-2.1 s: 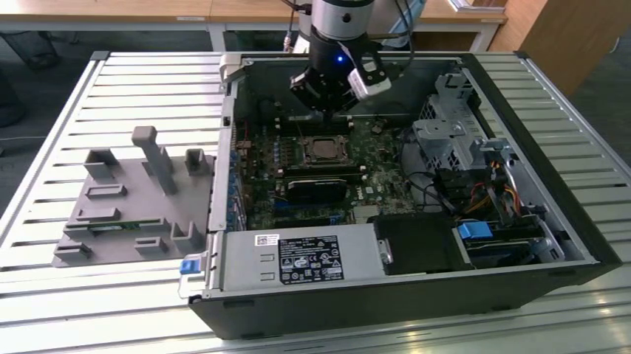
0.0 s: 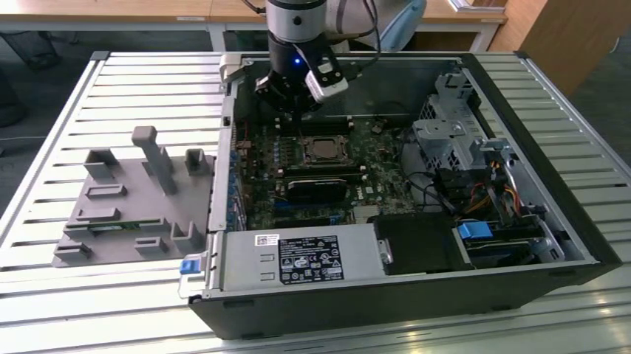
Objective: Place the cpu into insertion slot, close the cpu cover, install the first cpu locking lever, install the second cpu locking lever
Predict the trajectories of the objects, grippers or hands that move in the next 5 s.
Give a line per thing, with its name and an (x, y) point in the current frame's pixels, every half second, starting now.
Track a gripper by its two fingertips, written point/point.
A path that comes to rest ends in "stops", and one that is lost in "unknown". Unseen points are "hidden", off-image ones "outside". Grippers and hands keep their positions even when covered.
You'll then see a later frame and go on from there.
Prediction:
metal CPU locking lever: (300, 130) (300, 130) (300, 130) (300, 130) (300, 130) (300, 129) (300, 129) (303, 127) (307, 127) (312, 128) (316, 128)
gripper: (298, 130)/(297, 130) (292, 130)/(291, 130) (290, 128)/(289, 128) (288, 125)/(287, 125) (287, 122)/(286, 122) (288, 121)/(287, 121) (291, 121)/(290, 121) (296, 121)/(295, 121) (302, 121)/(301, 121) stops

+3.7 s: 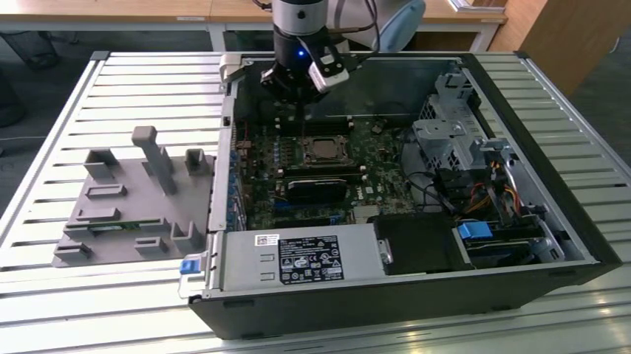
metal CPU locking lever: (304, 127) (309, 127) (314, 128) (318, 129) stops
gripper: (299, 121)/(298, 121) (303, 121)/(302, 121) (303, 121)/(302, 121) (304, 120)/(303, 120) (307, 121)/(306, 121) (309, 123)/(308, 123) (312, 124)/(311, 124) (314, 125)/(313, 125) (316, 126)/(315, 126) (319, 127)/(318, 127) (322, 127)/(321, 127)

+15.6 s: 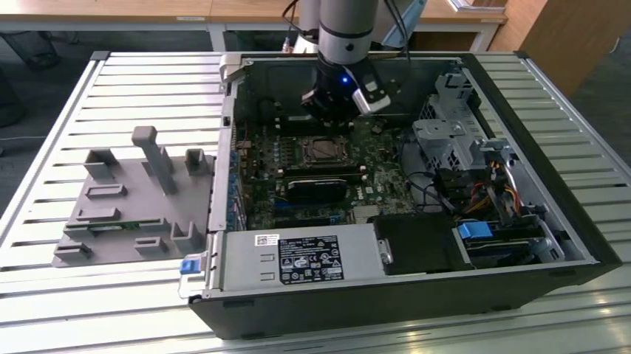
gripper: (332, 136)/(331, 136) (333, 138)/(332, 138) (333, 141)/(332, 141) (334, 143)/(333, 143) (334, 143)/(333, 143) (335, 139)/(334, 139) (335, 139)/(334, 139) (336, 143)/(335, 143) (336, 147)/(335, 147) (337, 150)/(336, 150) (338, 154)/(337, 154)

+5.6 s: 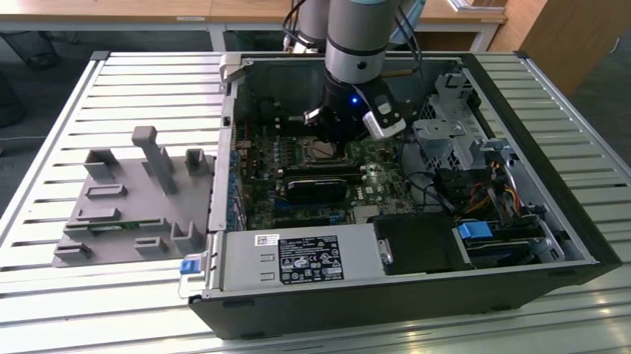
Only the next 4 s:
gripper: (338, 157)/(337, 157) (331, 158)/(330, 158) (330, 156)/(329, 156) (328, 158)/(327, 158) (324, 159)/(323, 159) (323, 162)/(322, 162) (321, 162)/(320, 162) (317, 164)/(316, 164) (313, 164)/(312, 165)

